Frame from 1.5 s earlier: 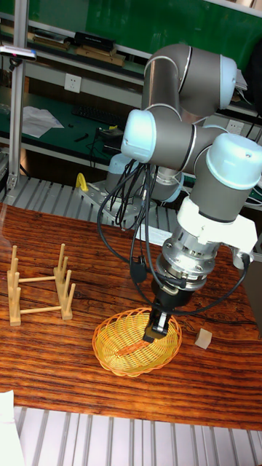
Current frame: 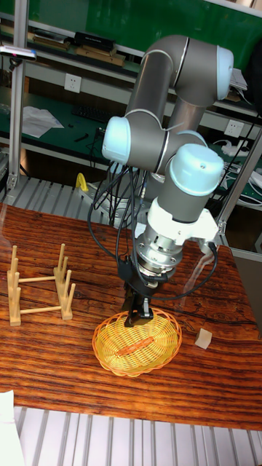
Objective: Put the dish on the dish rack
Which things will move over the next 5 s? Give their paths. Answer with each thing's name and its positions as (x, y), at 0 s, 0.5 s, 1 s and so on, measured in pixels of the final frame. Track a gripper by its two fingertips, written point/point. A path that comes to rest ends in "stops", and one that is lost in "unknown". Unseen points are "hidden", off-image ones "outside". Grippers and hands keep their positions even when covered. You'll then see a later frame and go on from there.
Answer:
yellow wicker basket: (137, 342) (137, 342) (137, 342) (137, 342) (137, 342) (136, 343) (133, 344) (130, 340) (123, 329) (116, 317) (111, 304)
black two-finger gripper: (129, 326)/(125, 310) (128, 326)/(124, 311) (127, 325)/(122, 311) (124, 322)/(120, 308) (122, 324)/(118, 310) (122, 324)/(118, 313) (122, 321)/(121, 316) (121, 314)/(121, 311) (119, 299)/(118, 296) (116, 284)/(115, 281) (113, 272)/(112, 269)

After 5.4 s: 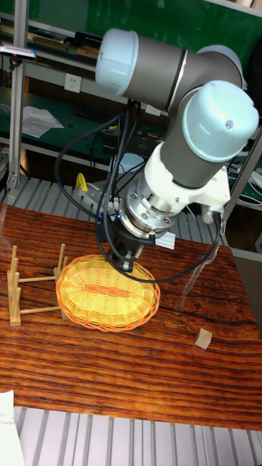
yellow wicker basket: (108, 293) (100, 284) (91, 276) (81, 268) (67, 262) (53, 257) (46, 253) (43, 250) (47, 250) (50, 250) (52, 250)
black two-finger gripper: (111, 262)/(110, 259) (102, 254)/(101, 251) (94, 246)/(93, 243) (84, 238)/(83, 235) (72, 232)/(71, 230) (60, 226)/(59, 224) (53, 222)/(52, 219) (50, 219)/(49, 216) (53, 220)/(52, 217) (56, 222)/(55, 219) (56, 222)/(56, 219)

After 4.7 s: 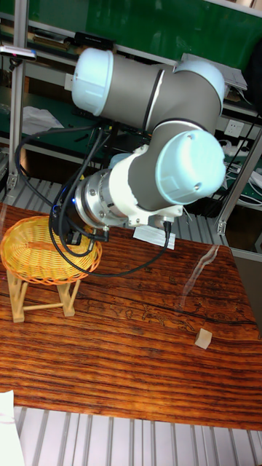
yellow wicker basket: (51, 250) (52, 250) (53, 250) (52, 249) (50, 243) (49, 238) (49, 233) (50, 229) (46, 226) (40, 225) (38, 225)
black two-finger gripper: (56, 222)/(55, 219) (57, 223)/(56, 220) (57, 223)/(56, 220) (55, 221)/(55, 218) (54, 216)/(53, 213) (53, 211)/(52, 208) (52, 206)/(51, 204) (52, 202)/(51, 199) (47, 200)/(47, 197) (42, 199)/(42, 196) (41, 200)/(40, 197)

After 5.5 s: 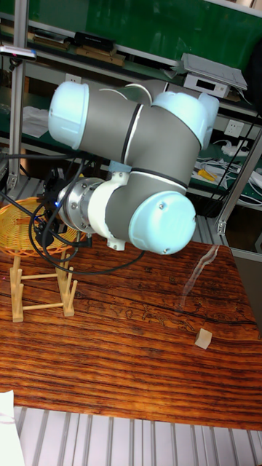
yellow wicker basket: (37, 226) (38, 226) (39, 225) (40, 225) (40, 226) (40, 227) (41, 229) (41, 231) (41, 233) stops
black two-finger gripper: (40, 201)/(39, 199) (40, 201)/(40, 198) (41, 201)/(41, 198) (42, 201)/(42, 198) (43, 202)/(42, 199) (43, 204)/(42, 201) (44, 206)/(43, 203) (45, 208)/(44, 205) (45, 210)/(45, 207) stops

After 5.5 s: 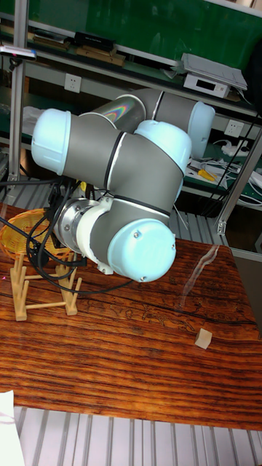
yellow wicker basket: (42, 235) (43, 235) (44, 236) (43, 241) (41, 247) (42, 249) (44, 252) (45, 256) (47, 260) (48, 264) (49, 267)
wooden dish rack: (45, 283) (47, 277) (48, 274) (48, 277) (49, 281) (50, 283) (51, 286) (52, 288) stops
black two-finger gripper: (47, 212)/(46, 209) (49, 214)/(48, 212) (51, 218)/(50, 215) (52, 221)/(51, 218) (53, 224)/(52, 221) (55, 226)/(55, 223) (58, 228)/(57, 225) (61, 232)/(60, 226) (64, 238)/(62, 224) (68, 243)/(64, 223) (74, 247)/(71, 222)

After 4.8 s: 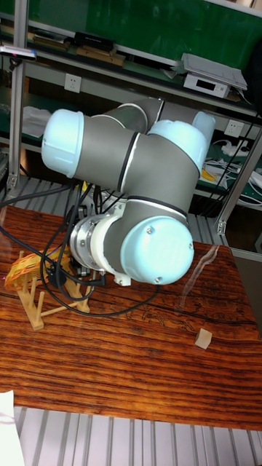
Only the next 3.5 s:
black two-finger gripper: (70, 247)/(66, 222) (88, 246)/(87, 223) (112, 244)/(112, 225) (135, 253)/(138, 236) (157, 268)/(164, 253) (165, 279)/(174, 264) (163, 286)/(173, 271) (162, 292)/(172, 276)

